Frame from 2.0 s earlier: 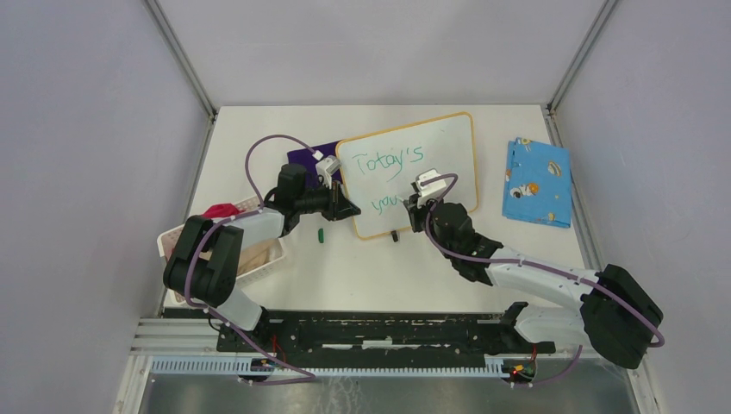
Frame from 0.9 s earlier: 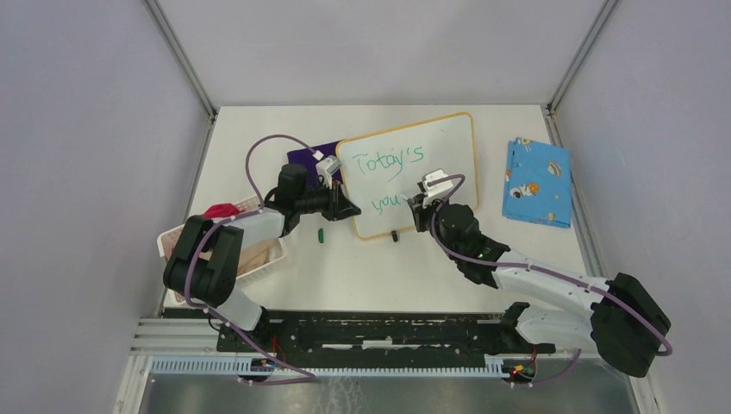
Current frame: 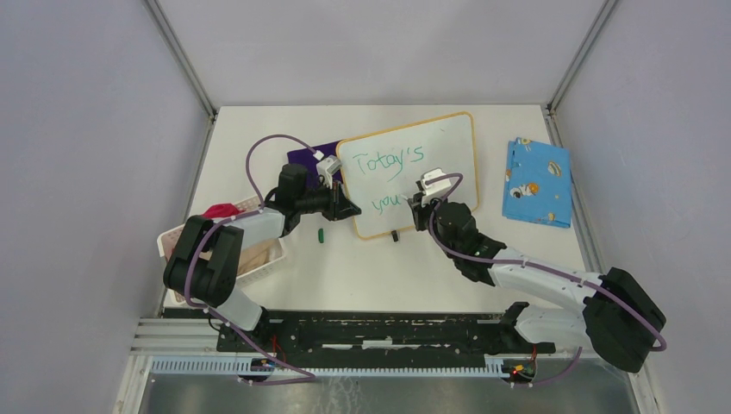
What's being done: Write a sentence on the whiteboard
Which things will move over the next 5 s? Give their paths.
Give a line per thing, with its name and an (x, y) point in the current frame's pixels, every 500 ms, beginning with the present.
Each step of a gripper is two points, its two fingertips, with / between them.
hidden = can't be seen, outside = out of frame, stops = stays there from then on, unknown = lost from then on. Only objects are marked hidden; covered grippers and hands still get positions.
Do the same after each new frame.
white marker with green ink: (413, 205) (417, 210) (416, 208) (419, 204) (424, 199) (430, 199) stops
robot's right gripper: (411, 198)/(414, 197) (414, 204)/(417, 203) (413, 203)/(416, 202) (414, 198)/(417, 197) (421, 194)/(424, 193) (443, 187)/(446, 186) (434, 193)/(437, 192) (433, 195)/(436, 194) (432, 193)/(435, 192) (430, 191)/(433, 190) (427, 193)/(429, 192)

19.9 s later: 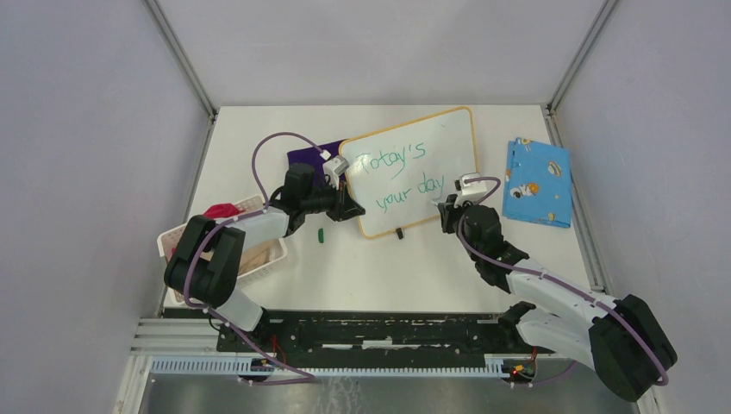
white marker with green ink: (445, 208) (443, 205) (479, 210) (477, 199) (474, 188) (472, 191) (471, 194) stops
robot's right gripper: (440, 204)/(443, 203) (438, 204)/(441, 203) (479, 205)/(482, 205) (465, 206)/(468, 206) (468, 174)/(471, 175) (471, 187)/(474, 187) (472, 189)/(475, 190) stops

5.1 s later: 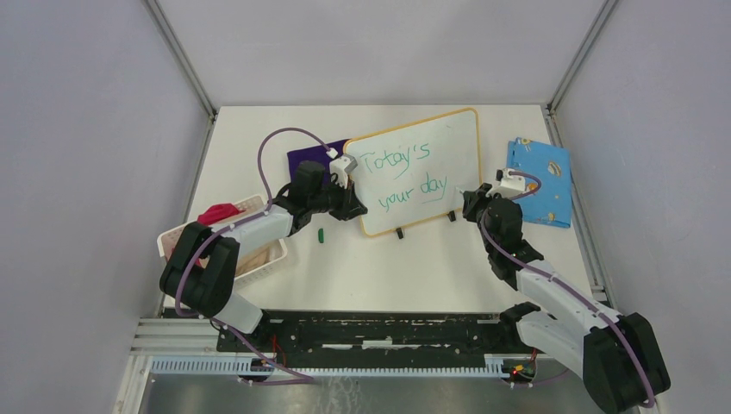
white marker with green ink: (467, 196) (466, 196) (469, 196) (475, 197) (469, 202) (446, 209) stops
robot's left gripper: (362, 208)/(364, 209) (362, 208)/(364, 209) (362, 208)/(365, 209) (362, 207)/(365, 209) (340, 199)/(363, 209) (299, 188)/(331, 189) (297, 226)/(327, 222) (308, 232)/(329, 231) (312, 234)/(325, 233) (317, 231)/(324, 231) (318, 231)/(322, 231)
robot's right gripper: (468, 192)/(471, 192) (467, 192)/(470, 192) (467, 191)/(470, 192) (475, 191)/(478, 192) (468, 198)/(471, 197) (448, 208)/(451, 206) stops

